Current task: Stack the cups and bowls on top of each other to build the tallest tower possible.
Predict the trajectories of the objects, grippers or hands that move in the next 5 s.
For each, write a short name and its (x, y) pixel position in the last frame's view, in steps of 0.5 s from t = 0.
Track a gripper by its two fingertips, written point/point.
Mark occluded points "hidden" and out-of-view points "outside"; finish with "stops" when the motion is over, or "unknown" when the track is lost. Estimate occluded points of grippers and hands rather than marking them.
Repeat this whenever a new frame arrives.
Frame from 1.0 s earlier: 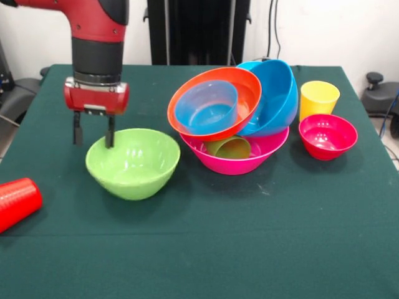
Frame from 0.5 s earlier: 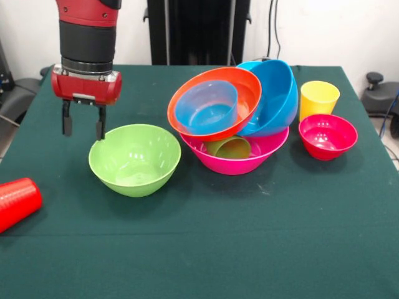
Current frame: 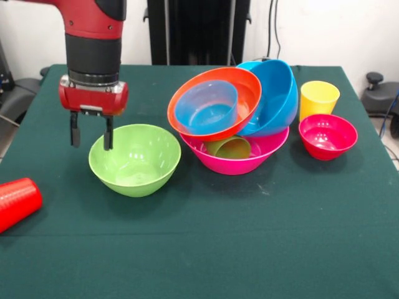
light green bowl: (135, 160) (139, 161) (139, 161) (124, 128) (120, 88) (137, 77) (198, 82) (210, 82) (200, 79) (192, 70) (193, 60)
gripper: (107, 149)/(84, 146) (114, 164)/(106, 164) (107, 161)/(104, 161) (88, 123)/(88, 123) (78, 81)/(78, 81) (88, 69)/(88, 69) (145, 74)/(145, 74) (166, 74)/(166, 74) (154, 70)/(154, 70) (148, 60)/(148, 60) (150, 50)/(150, 50)

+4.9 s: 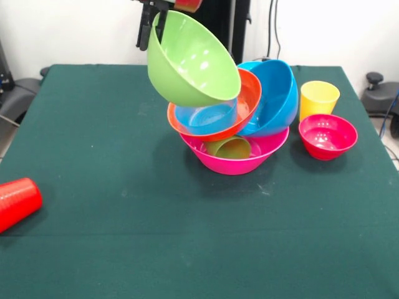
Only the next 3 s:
light green bowl: (192, 60) (195, 59) (216, 57) (188, 100) (85, 185) (95, 172) (102, 178)
red cup: (16, 204) (16, 204) (16, 204) (16, 204) (9, 199) hidden hidden
gripper: (150, 51)/(150, 51) (153, 49)/(153, 49) (177, 47)/(177, 47) (207, 51)/(179, 44) (206, 50)/(179, 43) (199, 49)/(171, 41) (169, 55)/(139, 48)

